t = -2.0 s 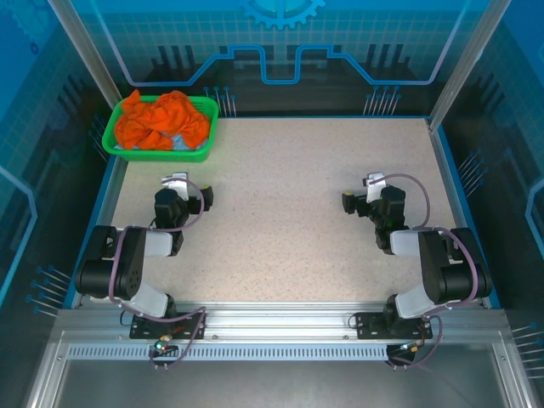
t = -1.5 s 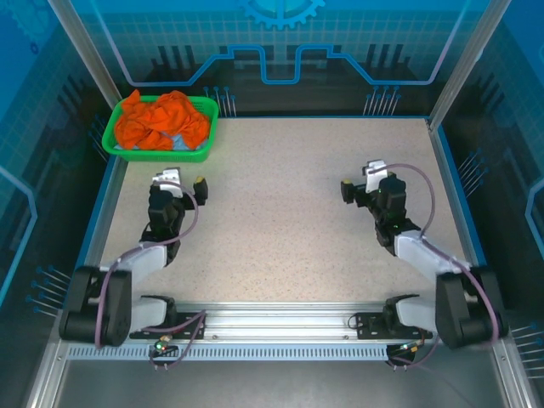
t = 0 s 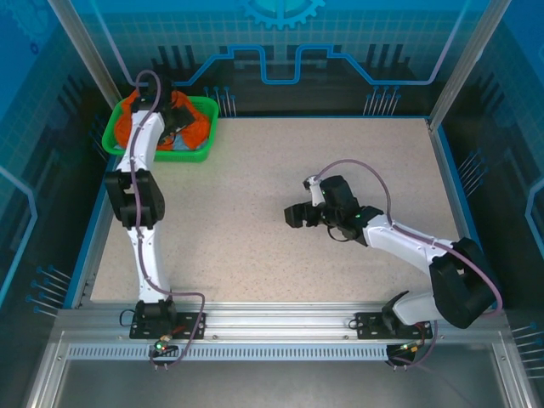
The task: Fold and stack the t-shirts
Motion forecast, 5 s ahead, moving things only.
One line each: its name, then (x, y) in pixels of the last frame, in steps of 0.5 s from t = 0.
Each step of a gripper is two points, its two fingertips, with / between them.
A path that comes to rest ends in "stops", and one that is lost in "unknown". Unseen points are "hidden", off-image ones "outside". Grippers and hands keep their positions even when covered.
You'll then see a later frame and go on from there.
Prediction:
orange t-shirt: (162, 122) (162, 122) (162, 120) (162, 117) (204, 157) (246, 196) (288, 235) (288, 234) (287, 233) (281, 227) (276, 218)
robot's left gripper: (154, 131)/(178, 121) (154, 126)/(177, 116) (154, 119)/(167, 113) (154, 80)/(154, 80) (193, 34)/(194, 34) (216, 121)/(243, 117) (211, 210)/(234, 204) (230, 257)/(248, 252) (239, 245)/(239, 245) (211, 199)/(212, 199) (203, 129)/(207, 127)
robot's right gripper: (288, 208)/(309, 204) (291, 202)/(313, 200) (291, 203)/(312, 202) (291, 202)/(312, 201) (300, 203)/(322, 203) (341, 201)/(364, 211) (315, 231)/(336, 233) (281, 247)/(298, 244) (299, 238)/(300, 238) (350, 193)/(351, 193) (389, 148)/(390, 148)

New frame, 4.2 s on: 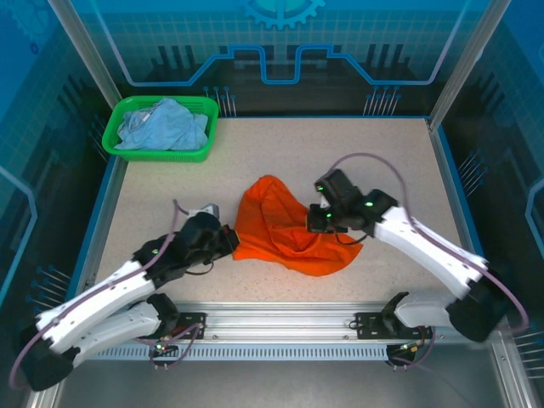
orange t-shirt: (287, 232) (278, 224) (279, 215) (284, 209) (284, 210) (287, 208) (300, 197) (300, 203) (289, 227) (305, 226) (315, 226)
robot's left gripper: (229, 227)/(229, 227) (203, 177)/(203, 177) (213, 124)/(235, 113) (221, 208)/(241, 203) (248, 267)/(265, 267) (254, 265)/(255, 265) (257, 168)/(258, 168) (210, 176)/(210, 176) (199, 113)/(200, 113) (235, 101)/(259, 93) (244, 161)/(256, 160)
robot's right gripper: (310, 220)/(311, 220) (368, 177)/(369, 177) (384, 161)/(384, 161) (370, 172)/(371, 173) (364, 192)/(366, 193) (371, 189)/(372, 189) (372, 164)/(373, 164) (407, 184)/(407, 185) (443, 165)/(444, 165) (388, 109)/(405, 123) (379, 182)/(388, 189)

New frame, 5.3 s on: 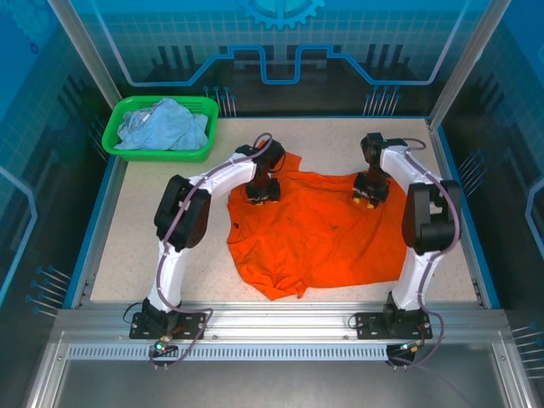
orange t-shirt: (315, 226) (314, 210) (314, 196) (315, 196) (315, 196) (315, 196) (314, 196) (302, 176) stops
robot's left gripper: (257, 193)/(267, 194) (250, 166)/(261, 167) (231, 146)/(255, 142) (227, 202)/(250, 198) (246, 237)/(266, 234) (257, 182)/(270, 179) (259, 183)/(271, 182) (245, 162)/(259, 158) (231, 154)/(253, 149) (237, 235)/(252, 227) (242, 227)/(254, 218)
robot's right gripper: (361, 200)/(369, 204) (356, 172)/(370, 180) (363, 141)/(383, 159) (372, 204)/(396, 222) (391, 243)/(406, 263) (371, 217)/(388, 231) (340, 190)/(356, 198) (323, 159)/(340, 169) (340, 153)/(362, 169) (389, 226)/(399, 239) (394, 225)/(399, 233)

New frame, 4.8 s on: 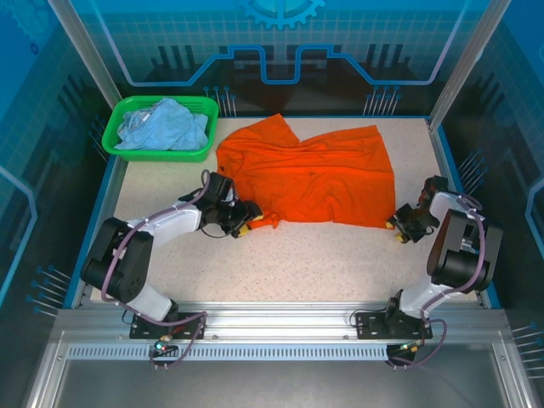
orange t-shirt: (303, 176) (303, 176) (303, 176) (303, 176) (304, 178) (299, 188) (296, 192) stops
robot's left gripper: (244, 220)/(257, 212) (241, 225)/(253, 218) (246, 219)/(257, 215) (245, 222)/(251, 221) (241, 220)/(241, 220) (232, 247)/(235, 246) (216, 246)/(237, 241) (249, 243)/(265, 239) (253, 254)/(268, 244) (256, 253)/(265, 246) (259, 250)/(260, 249)
robot's right gripper: (391, 226)/(398, 235) (395, 225)/(399, 231) (396, 228)/(398, 231) (393, 227)/(394, 227) (394, 225)/(395, 226) (398, 228)/(399, 229) (398, 228)/(399, 228) (393, 227)/(394, 227) (390, 226)/(390, 226) stops

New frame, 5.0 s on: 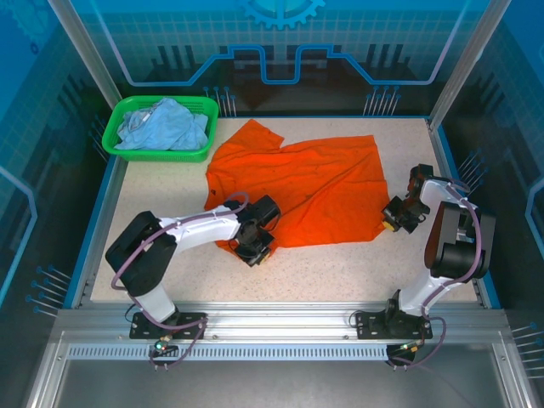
orange t-shirt: (295, 192) (294, 192) (287, 201) (287, 203) (288, 205) (289, 205) (291, 205) (295, 201) (303, 192) (306, 189) (306, 189)
robot's left gripper: (259, 250)/(260, 250) (241, 241)/(241, 240) (219, 278)/(221, 277) (198, 239)/(212, 232) (231, 188)/(240, 187) (236, 174)/(247, 173) (231, 170)/(245, 170) (226, 166)/(239, 164) (247, 152)/(259, 148) (242, 133)/(264, 123) (225, 167)/(242, 161)
robot's right gripper: (388, 225)/(389, 226) (388, 223)/(389, 224) (390, 223)/(391, 224) (390, 228)/(390, 228) (396, 242)/(396, 243) (400, 248)/(409, 258) (354, 173)/(364, 178) (344, 169)/(352, 173) (362, 164)/(370, 171) (355, 145)/(371, 163) (390, 201)/(405, 219)

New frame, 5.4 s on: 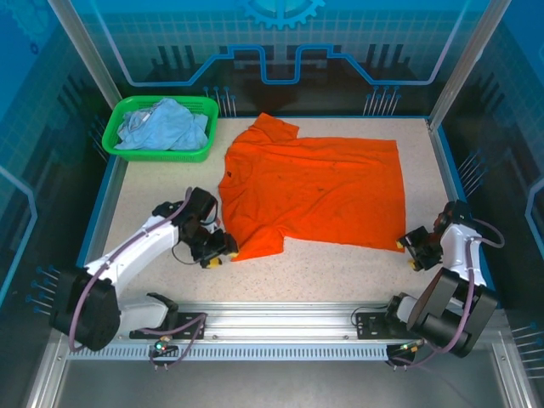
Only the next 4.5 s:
robot's left gripper: (214, 255)/(229, 251) (223, 259)/(234, 258) (223, 250)/(234, 251) (228, 250)/(234, 250) (230, 252)/(233, 252) (225, 256)/(237, 256) (229, 256)/(235, 256) (232, 257)/(232, 257) (229, 272)/(230, 272) (237, 218)/(237, 218)
robot's right gripper: (403, 247)/(410, 261) (392, 246)/(399, 260) (388, 243)/(396, 256) (392, 242)/(400, 255) (401, 251)/(406, 260) (401, 246)/(405, 253) (403, 250)/(404, 252) (407, 250)/(407, 250) (410, 251)/(410, 251) (410, 211)/(411, 212)

